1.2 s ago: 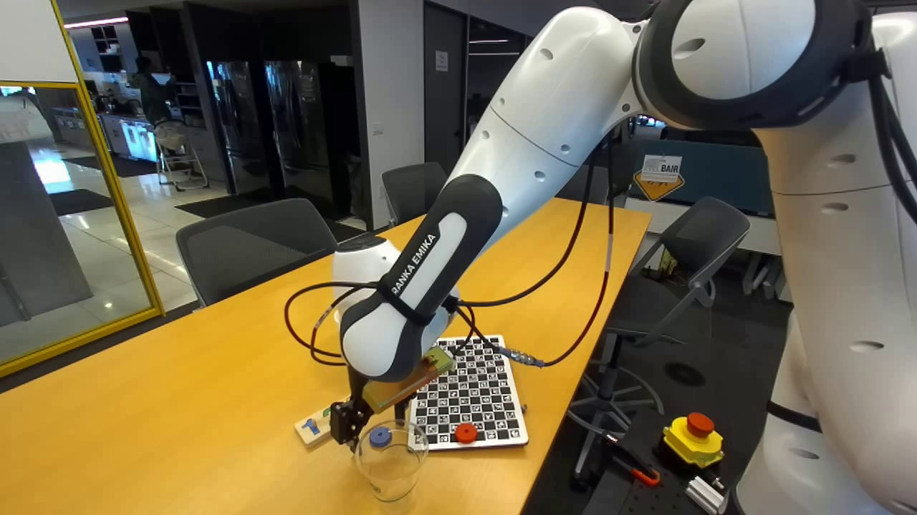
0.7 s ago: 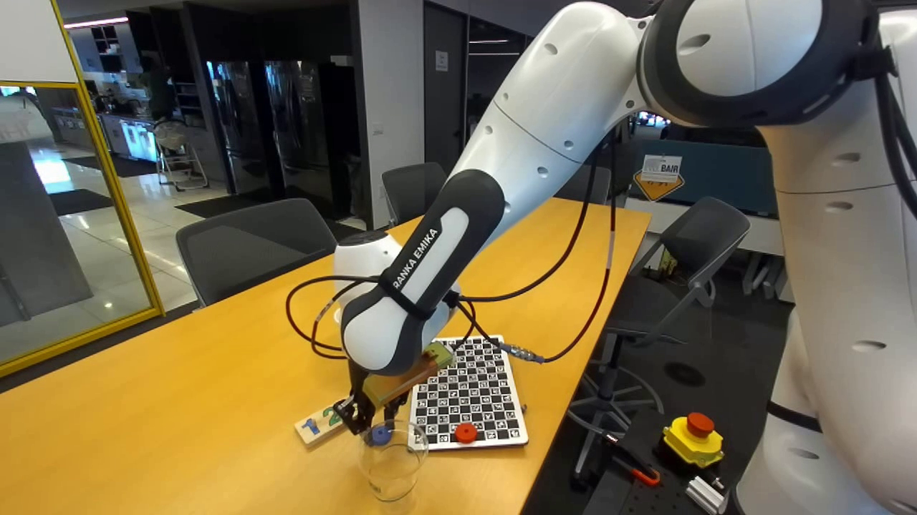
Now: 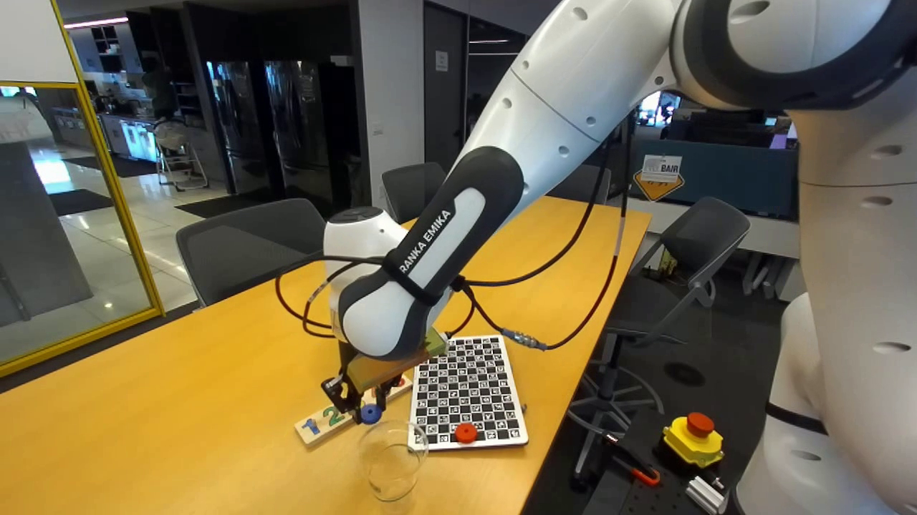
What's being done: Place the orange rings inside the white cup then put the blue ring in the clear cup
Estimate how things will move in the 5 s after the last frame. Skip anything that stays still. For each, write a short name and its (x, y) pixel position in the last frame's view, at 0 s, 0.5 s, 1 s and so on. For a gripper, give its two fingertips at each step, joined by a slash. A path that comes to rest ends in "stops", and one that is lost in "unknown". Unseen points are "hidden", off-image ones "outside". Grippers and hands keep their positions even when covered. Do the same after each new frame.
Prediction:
blue ring: (370, 413) (374, 387) (381, 408) (389, 436) (393, 453) (394, 474) (395, 495) stops
gripper: (379, 408)/(358, 419) (384, 378)/(360, 388) (393, 399)/(367, 412) (403, 431)/(375, 446) (410, 434)/(373, 454) (428, 400)/(369, 425) (456, 365)/(403, 378) (475, 385)/(425, 397) (484, 411)/(434, 423) (492, 422)/(442, 434) (494, 426)/(445, 437)

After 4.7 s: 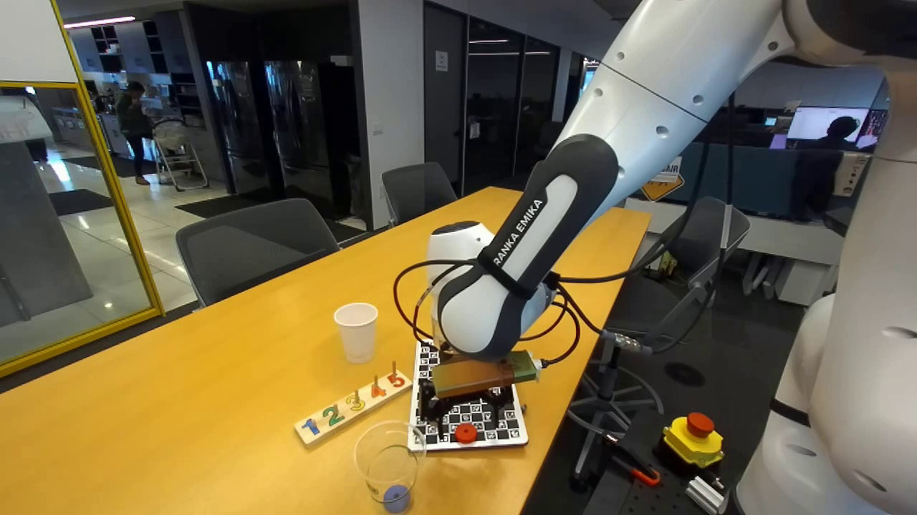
orange ring: (466, 432) (466, 432) (466, 432) (461, 425) (430, 364) (396, 322) (370, 310) (359, 310) hidden hidden hidden
gripper: (492, 423)/(443, 435) (494, 428)/(445, 438) (481, 432)/(453, 437) (474, 427)/(451, 431) (444, 366)/(423, 368) (408, 317)/(387, 319) (379, 312)/(359, 314) (369, 305)/(349, 308) (376, 302)/(340, 308) (387, 292)/(346, 301) (434, 282)/(394, 294)

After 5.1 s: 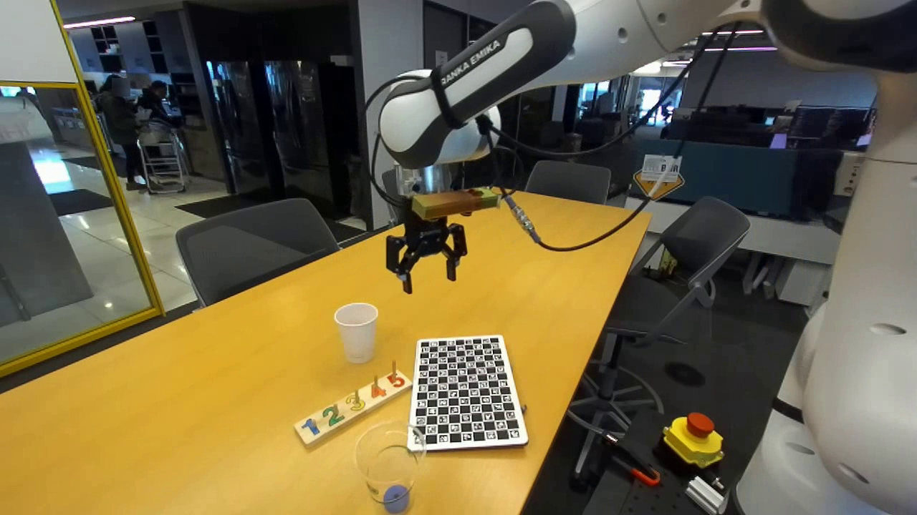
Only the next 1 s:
gripper: (450, 279)/(411, 292) (516, 255)/(477, 266) (562, 250)/(525, 262)

